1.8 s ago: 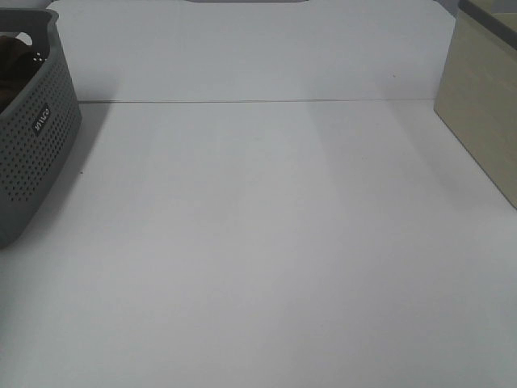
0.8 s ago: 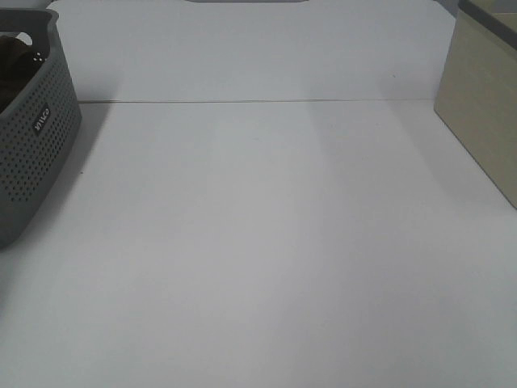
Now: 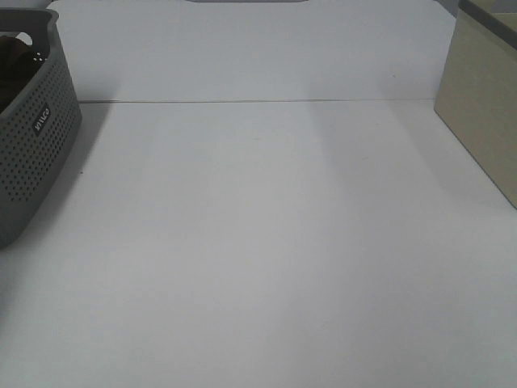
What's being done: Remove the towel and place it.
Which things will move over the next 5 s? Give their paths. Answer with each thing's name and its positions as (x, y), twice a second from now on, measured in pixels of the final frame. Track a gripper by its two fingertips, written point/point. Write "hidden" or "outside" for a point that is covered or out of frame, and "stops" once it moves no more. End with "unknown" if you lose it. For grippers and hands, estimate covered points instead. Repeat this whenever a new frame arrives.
brown towel: (13, 68) (14, 68) (45, 65) (84, 70) (132, 73) (158, 69) (160, 67) (165, 67) (163, 73) (166, 84) (176, 72)
right gripper: outside outside outside (414, 92)/(447, 39) (379, 69)/(398, 25) (283, 67)/(298, 31) (225, 116)/(244, 78) (228, 132)/(240, 108) (224, 116)/(231, 105) (225, 110)/(229, 102) (268, 85)/(267, 78)

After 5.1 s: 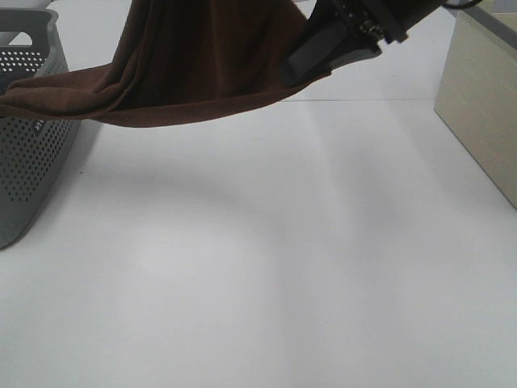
brown towel: (179, 66) (195, 56) (203, 54) (235, 71) (258, 79) (259, 67) (259, 57) (249, 63) (266, 60) (232, 58) (251, 53)
right gripper: (285, 76)/(283, 69) (332, 35)/(328, 29) (343, 31)/(339, 25) outside outside outside outside outside outside outside outside

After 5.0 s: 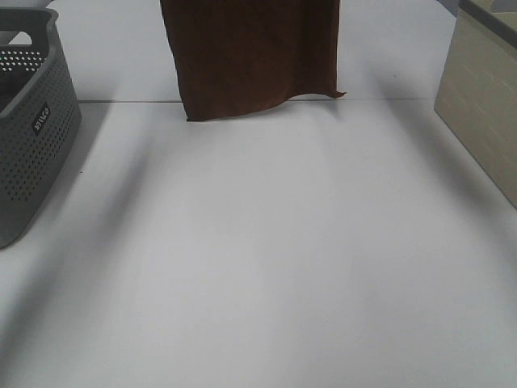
brown towel: (251, 53) (243, 54) (226, 53) (235, 61) (221, 63) (252, 62) (248, 62) (236, 69) (214, 81) (246, 108) (258, 217)

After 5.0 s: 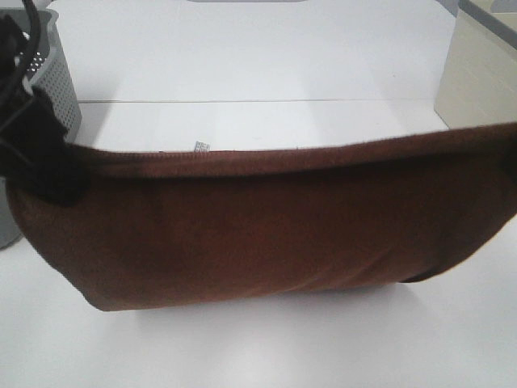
brown towel: (258, 217) (265, 278) (274, 287) (272, 287) (266, 286) stops
left gripper: (71, 200)/(81, 191) (53, 341)/(66, 331) outside outside outside outside outside (81, 149)/(153, 155) (104, 156)/(170, 158) (128, 163)/(186, 162) (128, 171)/(183, 167)
right gripper: (509, 171)/(504, 160) (498, 315)/(490, 302) outside outside outside outside outside (434, 130)/(379, 123) (416, 147)/(368, 137) (399, 164)/(357, 151) (386, 168)/(347, 151)

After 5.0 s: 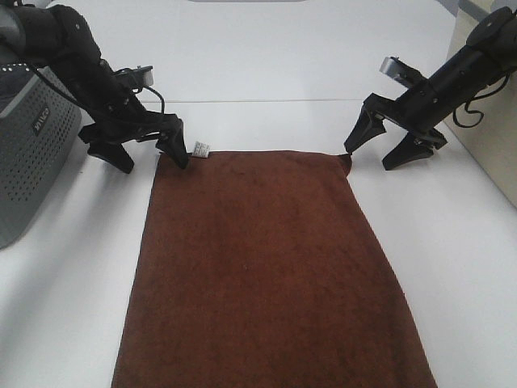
brown towel: (266, 286) (266, 286) (266, 286) (266, 285) (267, 284) (267, 282) (272, 261) (271, 249) (271, 245) (271, 248) (271, 250)
left gripper: (128, 171)/(183, 167) (133, 171)/(187, 165) (153, 170)/(206, 160) (164, 171)/(210, 163) (187, 174)/(193, 170) (185, 163)/(190, 161) (193, 112)/(198, 107) (197, 79)/(203, 73) (199, 70)/(206, 64) (202, 77)/(209, 72) (203, 84)/(210, 80)
right gripper: (386, 168)/(347, 151) (383, 168)/(345, 150) (367, 164)/(332, 151) (343, 164)/(316, 154) (337, 166)/(331, 163) (340, 161)/(334, 159) (347, 122)/(342, 118) (345, 87)/(340, 81) (344, 79)/(338, 72) (341, 85)/(335, 79) (338, 90)/(332, 83)

